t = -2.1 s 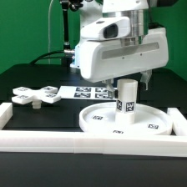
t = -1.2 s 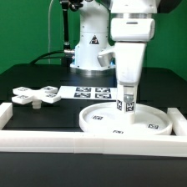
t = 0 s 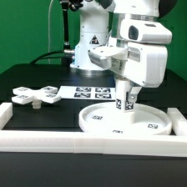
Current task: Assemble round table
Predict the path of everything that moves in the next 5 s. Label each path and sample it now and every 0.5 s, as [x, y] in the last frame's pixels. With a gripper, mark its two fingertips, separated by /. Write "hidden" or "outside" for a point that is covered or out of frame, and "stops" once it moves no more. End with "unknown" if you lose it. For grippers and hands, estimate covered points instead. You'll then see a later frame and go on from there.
gripper: [130, 100]/[121, 95] [129, 100]/[121, 95] [121, 100]/[127, 94] [119, 99]/[130, 94] [115, 97]/[134, 96] [118, 95]/[137, 97] [119, 95]/[134, 99] [122, 95]/[132, 99] [126, 95]/[128, 100] [130, 93]/[128, 101] [130, 82]/[138, 89]

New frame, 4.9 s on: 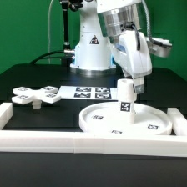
gripper: [131, 84]/[139, 91] [130, 83]/[138, 90] [124, 83]/[140, 88] [120, 86]/[143, 87] [112, 85]/[141, 82] [96, 85]/[124, 79] [61, 84]/[89, 78] [56, 85]/[86, 82] [32, 83]/[61, 83] [27, 84]/[57, 84] [24, 85]/[52, 83]

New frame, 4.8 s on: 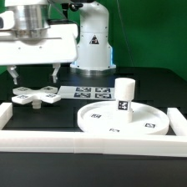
white cross-shaped table base: [36, 96] [36, 96] [36, 96] [36, 96] [36, 96] [36, 96] [36, 96] [36, 95] [47, 94] [72, 85] [95, 73]
gripper: [22, 84]/[50, 83] [25, 88]/[54, 86] [16, 88]/[44, 87] [16, 89]/[44, 88] [18, 91]/[45, 90] [20, 94]/[47, 92] [22, 97]/[48, 96] [26, 97]/[44, 96] [39, 96]/[57, 95] [84, 80]/[104, 80] [82, 76]/[101, 75]

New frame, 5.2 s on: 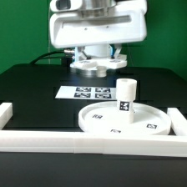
white cross-shaped table base: [100, 63] [119, 58] [124, 61] [127, 65] [127, 69] [126, 74] [125, 76] [125, 76] [124, 76] [125, 77] [126, 77]
gripper: [91, 65]/[112, 63] [108, 60]/[130, 58] [116, 63]/[139, 61] [117, 67]/[138, 65] [116, 71]/[138, 69] [113, 77]/[135, 76] [114, 78]/[135, 76] [114, 78]/[135, 76] [113, 78]/[135, 77] [117, 77]/[133, 79] [121, 77]/[131, 80]

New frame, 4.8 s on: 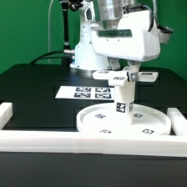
gripper: [120, 77]/[131, 80] [124, 77]/[129, 81] [131, 77]/[125, 82] [133, 73]/[125, 79] [134, 58]/[129, 62] [130, 60]/[145, 63] [128, 63]/[154, 64] [124, 65]/[156, 63] [123, 67]/[153, 62] [127, 69]/[149, 63] [127, 74]/[142, 66]

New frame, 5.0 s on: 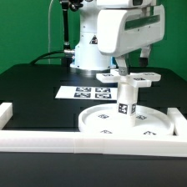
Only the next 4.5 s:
white round tabletop: [126, 123] [126, 123] [126, 123] [123, 123] [120, 122] [119, 122] [119, 122] [120, 123] [122, 123] [125, 123]
white cylindrical table leg: [127, 104] [127, 104] [127, 104] [124, 103] [121, 103] [120, 102] [120, 102] [121, 103] [123, 103] [125, 104]
white cross-shaped table base: [128, 79] [128, 79] [128, 79] [126, 78] [122, 78] [122, 78] [122, 79] [122, 80] [125, 80] [127, 79]
gripper: [127, 74]/[142, 66] [126, 80]/[139, 72] [123, 84]/[136, 75] [124, 82]/[133, 76] [116, 81]/[129, 76] [111, 81]/[132, 77] [110, 80]/[133, 79] [113, 79]/[132, 81] [117, 79]/[131, 81] [123, 79]/[128, 82]

